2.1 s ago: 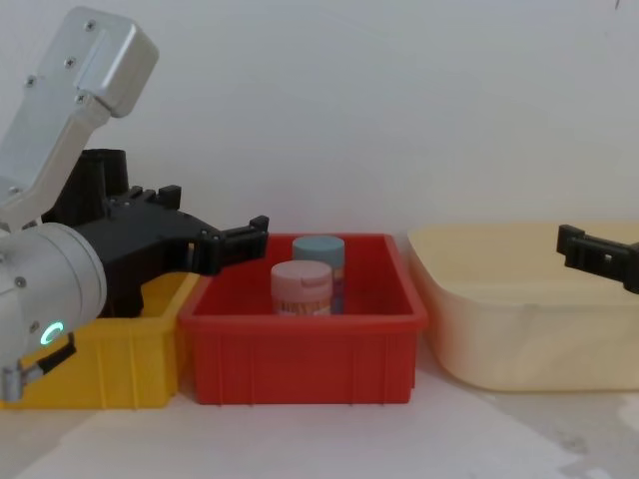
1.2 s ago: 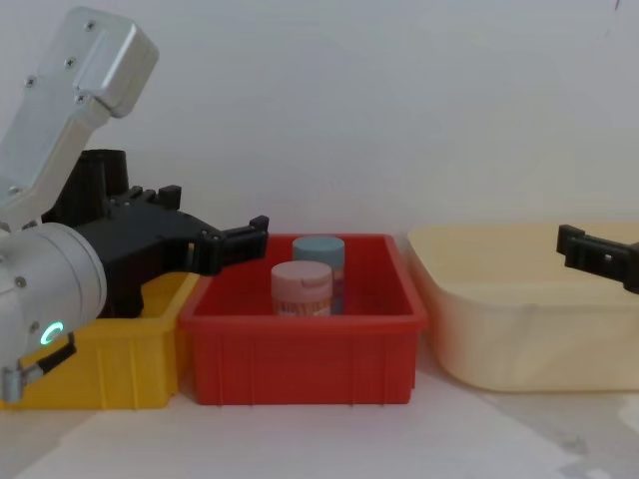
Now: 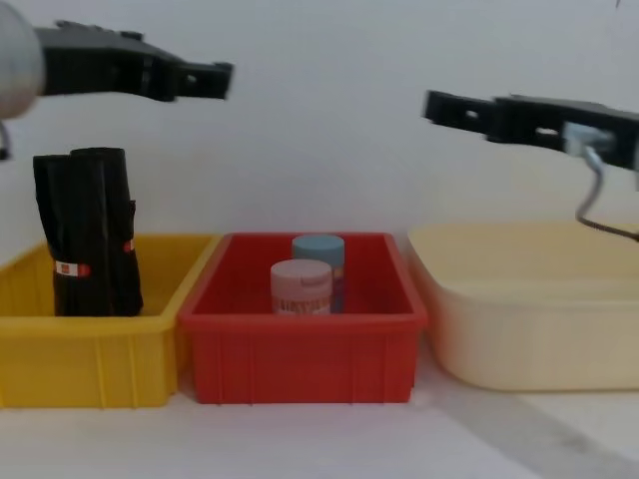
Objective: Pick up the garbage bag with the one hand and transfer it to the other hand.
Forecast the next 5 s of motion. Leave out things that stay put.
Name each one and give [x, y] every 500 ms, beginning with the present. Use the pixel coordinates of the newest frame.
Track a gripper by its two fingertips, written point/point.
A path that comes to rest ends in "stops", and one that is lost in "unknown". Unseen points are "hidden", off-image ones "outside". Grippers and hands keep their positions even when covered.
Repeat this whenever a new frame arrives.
left gripper: [229, 81]/[136, 49] [54, 120]/[23, 111] outside outside outside [76, 187]/[48, 183] [89, 190]/[62, 185] [102, 193]/[76, 188] [110, 195]/[85, 190] stops
right gripper: [432, 108]/[425, 105] [301, 120]/[296, 117] [247, 149]/[240, 146] [242, 167]/[235, 164] [245, 181]/[238, 178] [249, 195]/[242, 192] [254, 217]/[247, 214] [259, 240]/[252, 237] [264, 264]/[257, 260] [266, 286]/[260, 281] [270, 294]/[265, 288]

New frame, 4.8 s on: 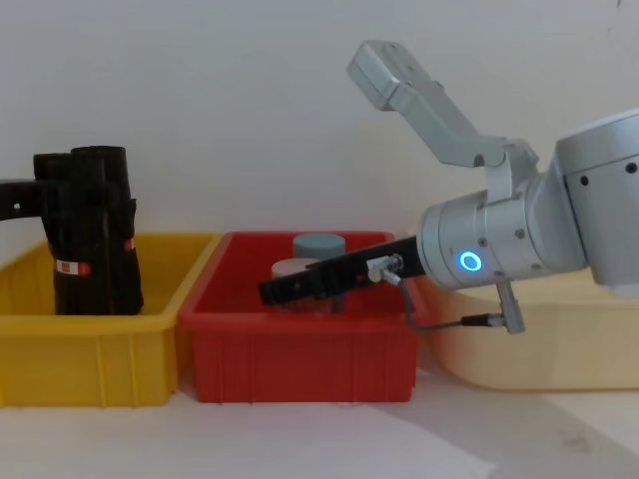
black garbage bag roll: [77, 249] [71, 247] [70, 241] [79, 175] [119, 60] [236, 7] [372, 0] [491, 37] [543, 60] [559, 68] [563, 70]
pink toothpick jar: [303, 311] [306, 310] [305, 305] [312, 246] [351, 143] [465, 80] [579, 105] [623, 283] [637, 286] stops
left gripper: [110, 195]/[85, 190] [100, 195]/[94, 190] [100, 188]/[94, 183] [108, 119]/[101, 118] [142, 18]/[134, 18] outside outside [523, 0]/[507, 0] [573, 0]/[557, 0] [589, 0]/[573, 4] [593, 1]/[577, 5]
right gripper: [267, 294]/[261, 289] [275, 293]/[272, 286] [274, 288]/[271, 281] [283, 226]/[279, 221] [323, 122]/[319, 119] [437, 61]/[432, 58] [550, 88]/[545, 84] [595, 131]/[584, 129] [561, 121]/[549, 118] [555, 92]/[566, 84] [530, 114]/[555, 104]

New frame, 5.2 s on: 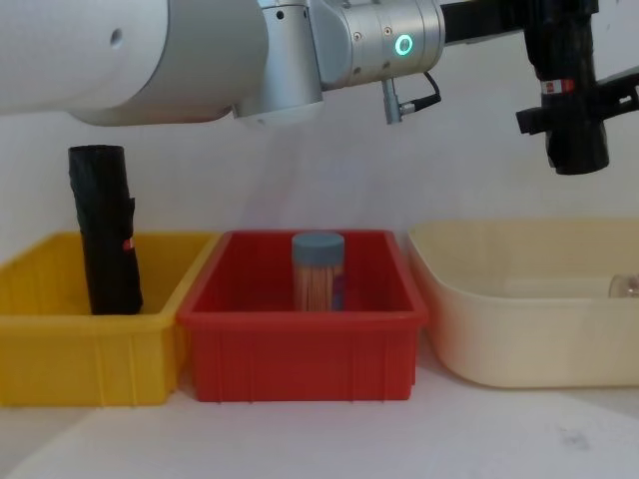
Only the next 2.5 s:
black garbage bag roll: [564, 71] [565, 71] [562, 73] [566, 75] [589, 146] [611, 217]
left gripper: [595, 1]/[579, 6] [596, 1]/[580, 6] [597, 2]/[581, 6] [612, 0]/[559, 10] stops
right gripper: [520, 123]/[551, 113] [524, 124]/[553, 115] [528, 124]/[540, 119] [533, 126]/[545, 121] [555, 133]/[576, 123] [577, 141]/[608, 126]

